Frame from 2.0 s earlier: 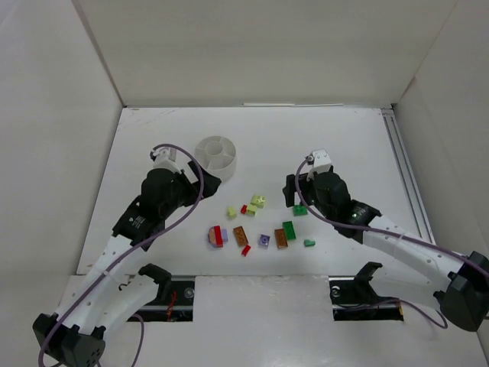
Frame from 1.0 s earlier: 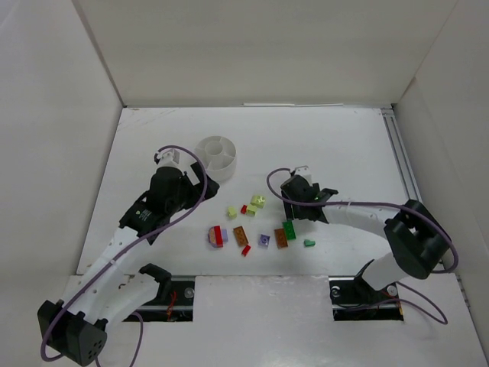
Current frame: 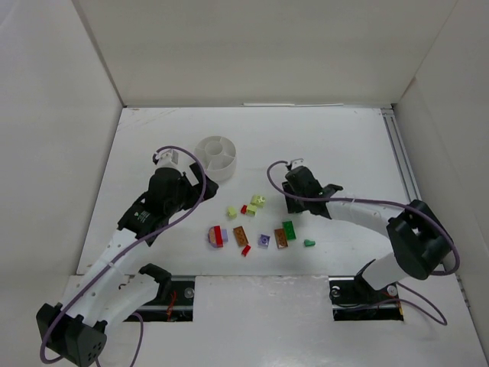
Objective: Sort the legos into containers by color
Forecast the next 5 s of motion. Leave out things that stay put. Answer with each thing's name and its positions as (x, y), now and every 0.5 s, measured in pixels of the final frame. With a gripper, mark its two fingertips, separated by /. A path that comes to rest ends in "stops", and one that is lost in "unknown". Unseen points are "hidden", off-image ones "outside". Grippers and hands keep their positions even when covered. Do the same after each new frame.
square green brick: hidden (283, 206) hidden hidden hidden hidden hidden hidden (223, 165) stops
robot's left gripper: (192, 195)/(216, 185) (191, 195)/(215, 184) (192, 198)/(217, 188) (193, 198)/(217, 189) (193, 198)/(217, 188) (188, 199)/(213, 188) (186, 199)/(211, 188) (189, 198)/(214, 189) (266, 210)/(293, 219) (284, 223)/(306, 223) (282, 224)/(303, 220)
robot's right gripper: (288, 205)/(298, 202) (248, 169)/(258, 164) (275, 217)/(293, 210) (272, 212)/(291, 208) (275, 208)/(285, 207) (228, 160)/(237, 156) (213, 160)/(225, 153) (228, 160)/(245, 152) (339, 166)/(368, 174) (352, 183)/(381, 192) (347, 193)/(376, 199)

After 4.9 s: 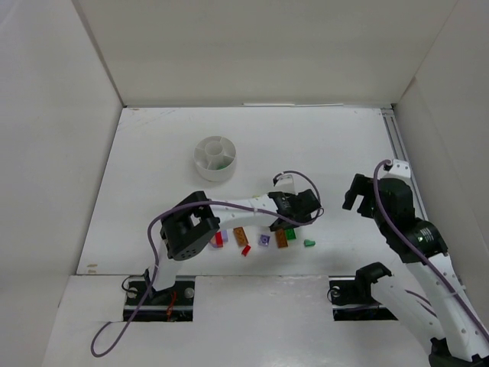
robot's left gripper: (281, 224)/(303, 220) (285, 225)/(299, 221) (289, 226)/(297, 225) (283, 217)/(291, 216) (239, 161)/(247, 157) (211, 153)/(216, 146) (211, 157)/(216, 151) (207, 154)/(213, 147) (201, 154)/(208, 146) (203, 159)/(222, 137) (204, 165)/(229, 147)
robot's right gripper: (347, 193)/(376, 199) (344, 193)/(373, 198) (346, 193)/(375, 198) (347, 191)/(376, 196) (342, 190)/(371, 194) (327, 182)/(354, 180) (323, 181)/(350, 178) (321, 180)/(348, 177) (321, 179)/(348, 177) (320, 179)/(347, 176) (323, 185)/(350, 181)

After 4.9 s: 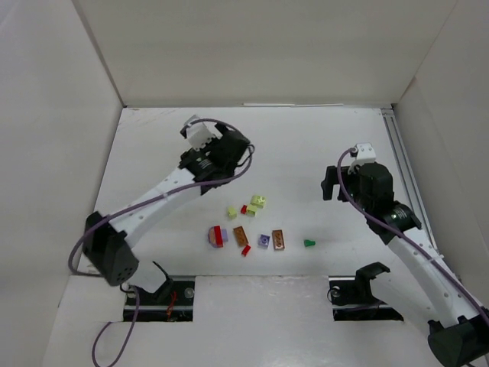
robot's left gripper: (206, 161)/(230, 142) (210, 187)/(235, 176) (199, 208)/(223, 195) (197, 211)/(221, 198) (194, 217)/(217, 203) (188, 219)/(211, 203) (186, 219)/(210, 202) (189, 219)/(214, 203) (209, 207)/(233, 199) (219, 209)/(238, 203) (220, 213)/(234, 210)
robot's right gripper: (322, 182)/(349, 179) (308, 221)/(332, 217) (302, 243)/(321, 240) (305, 240)/(313, 240) (283, 201)/(291, 199) (228, 153)/(235, 149) (215, 154)/(224, 148) (219, 161)/(232, 153) (291, 147)/(317, 142) (318, 170)/(345, 170) (325, 176)/(353, 177)

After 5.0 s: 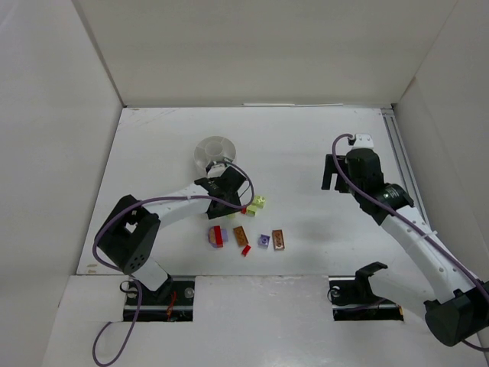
small lime brick: (231, 213) (231, 209) hidden hidden hidden (231, 155) (231, 155) (231, 155) (231, 155) (231, 155) hidden
robot's left gripper: (220, 213)/(234, 210) (227, 211)/(233, 210) (227, 153)/(232, 150) (225, 137)/(230, 135) (222, 140)/(228, 138) (220, 140)/(233, 136) (191, 169)/(218, 157) (185, 199)/(209, 184) (185, 200)/(210, 185) (182, 200)/(207, 185) (179, 198)/(204, 182)
robot's right gripper: (325, 176)/(353, 177) (327, 177)/(355, 178) (328, 180)/(356, 178) (331, 176)/(360, 174) (332, 176)/(360, 175) (328, 177)/(356, 175) (270, 209)/(289, 195) (260, 209)/(275, 197) (256, 200)/(262, 196) (243, 171)/(249, 165) (229, 147)/(235, 141)

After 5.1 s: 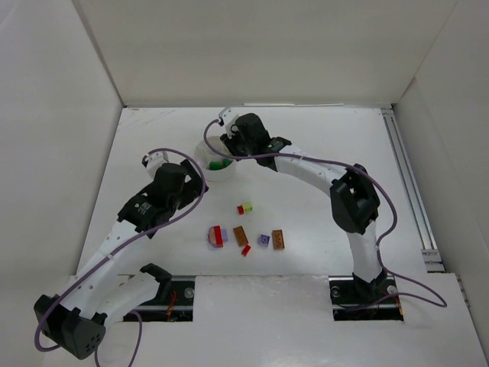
small lime brick: (248, 207) (248, 207) (248, 207) hidden hidden hidden hidden hidden hidden (231, 155) (230, 154)
robot's left gripper: (178, 198)/(203, 183) (177, 198)/(202, 182) (180, 199)/(206, 185) (223, 202)/(250, 202) (236, 202)/(257, 205) (239, 203)/(256, 206) (244, 203)/(252, 204) (241, 158)/(249, 158) (225, 144)/(234, 143) (227, 145)/(236, 146) (226, 144)/(239, 145)
robot's right gripper: (230, 150)/(236, 144) (223, 153)/(233, 142) (230, 153)/(244, 138) (298, 157)/(323, 150) (318, 170)/(345, 166) (324, 171)/(350, 168) (325, 171)/(352, 168) (327, 170)/(354, 168) (333, 169)/(360, 168) stops

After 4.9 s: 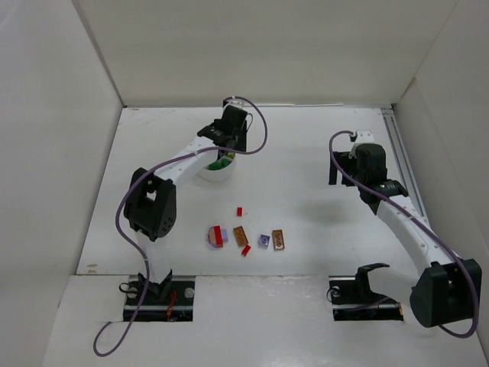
flat brown brick: (278, 239) (278, 239) (278, 239) hidden hidden hidden hidden (217, 138) (208, 138) (206, 141) hidden
robot's left gripper: (226, 145)/(239, 145) (218, 131)/(247, 129) (194, 198)/(221, 189) (187, 206)/(213, 194) (185, 207)/(211, 195) (183, 208)/(210, 196) (177, 190)/(202, 174) (166, 186)/(190, 168) (166, 187)/(191, 169) (168, 188)/(192, 171) (170, 188)/(196, 172)
robot's right gripper: (332, 172)/(358, 171) (314, 174)/(339, 167) (266, 229)/(285, 215) (275, 254)/(294, 243) (271, 246)/(288, 241) (274, 234)/(283, 232) (257, 183)/(265, 178) (214, 138)/(220, 131) (206, 141)/(211, 135) (204, 147)/(211, 138) (207, 149)/(217, 136)

